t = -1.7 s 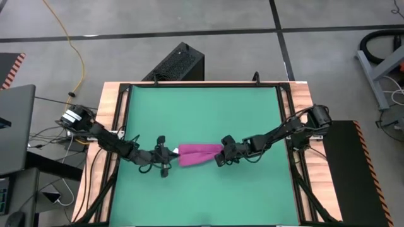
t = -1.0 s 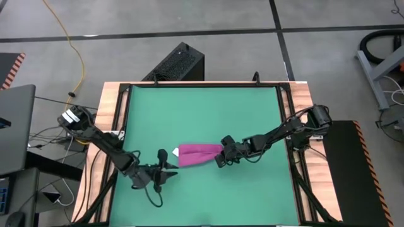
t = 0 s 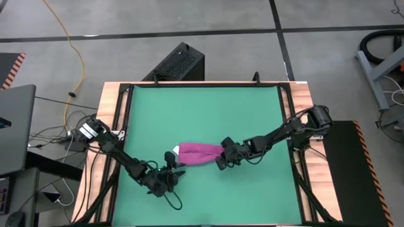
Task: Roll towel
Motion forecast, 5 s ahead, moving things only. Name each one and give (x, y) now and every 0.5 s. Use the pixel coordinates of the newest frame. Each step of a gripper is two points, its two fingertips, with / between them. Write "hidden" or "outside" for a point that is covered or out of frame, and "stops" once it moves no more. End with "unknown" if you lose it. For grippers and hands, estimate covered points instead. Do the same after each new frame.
magenta towel: (200, 153) (201, 155) (201, 157) (202, 160) (206, 159) (209, 164) (212, 167) (215, 166) (216, 165) stops
robot's left gripper: (184, 161)/(184, 167) (182, 156)/(183, 160) (179, 156)/(179, 156) (183, 165)/(183, 165) (189, 154)/(189, 154) (192, 169)/(192, 169) (200, 157)/(200, 157) stops
robot's right gripper: (216, 159)/(217, 159) (216, 162)/(217, 162) (216, 167)/(217, 166) (216, 173)/(217, 172) (217, 175)/(218, 174) (222, 185)/(223, 184) (227, 185)/(228, 184) (229, 180)/(229, 179) (234, 177)/(235, 176) (237, 180)/(239, 176) (234, 177)/(235, 174)

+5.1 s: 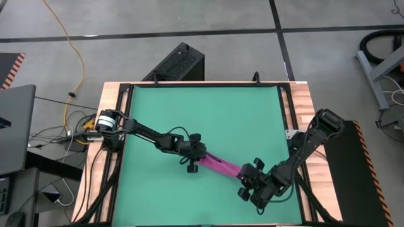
magenta towel: (218, 165) (218, 165) (216, 165) (213, 165) (212, 163) (212, 161) (213, 161) (214, 160) (214, 159) (213, 157) (209, 154)
robot's left gripper: (200, 157)/(200, 157) (201, 157)/(201, 157) (201, 157)/(201, 157) (200, 159)/(200, 159) (194, 149)/(194, 149) (196, 152)/(196, 152) (201, 160)/(201, 160) (202, 152)/(202, 152) (200, 153)/(200, 154) (200, 154)/(200, 154) (195, 156)/(195, 156)
robot's right gripper: (236, 178)/(237, 175) (242, 178)/(244, 176) (222, 171)/(222, 171) (228, 169)/(229, 169) (227, 169)/(227, 169) (227, 168)/(227, 168) (227, 168)/(227, 168) (227, 168)/(227, 168) (223, 164)/(223, 164) (223, 161)/(224, 161) (223, 157)/(223, 156)

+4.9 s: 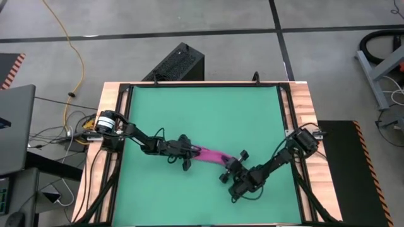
magenta towel: (210, 156) (206, 148) (204, 144) (204, 143) (205, 143) (205, 143) (204, 142) (202, 141) stops
robot's left gripper: (196, 156)/(196, 156) (193, 154)/(193, 154) (194, 138)/(194, 138) (198, 138)/(198, 138) (192, 142)/(192, 142) (192, 140)/(192, 140) (192, 139)/(192, 139) (191, 140)/(191, 140) (187, 138)/(187, 138) stops
robot's right gripper: (224, 158)/(225, 158) (217, 149)/(217, 149) (216, 150)/(216, 150) (216, 149)/(216, 149) (215, 151)/(215, 151) (214, 146)/(214, 146) (211, 144)/(211, 144) (212, 141)/(212, 140) (210, 143)/(211, 143) (210, 142)/(210, 141) (209, 137)/(209, 137)

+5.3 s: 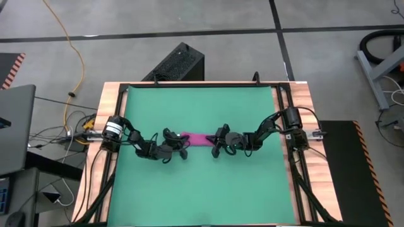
robot's left gripper: (188, 140)/(188, 140) (185, 139)/(185, 139) (185, 137)/(185, 137) (183, 137)/(183, 137) (165, 123)/(165, 123) (162, 116)/(162, 116) (163, 121)/(163, 121) (160, 114)/(160, 114) (150, 111)/(150, 111) (159, 126)/(159, 126) (159, 129)/(159, 129)
robot's right gripper: (208, 137)/(209, 137) (208, 136)/(208, 136) (207, 132)/(207, 132) (210, 131)/(210, 131) (237, 125)/(237, 125) (250, 124)/(250, 124) (254, 122)/(254, 122) (258, 120)/(258, 119) (263, 119)/(263, 119) (258, 136)/(258, 135) (258, 134)/(258, 134)

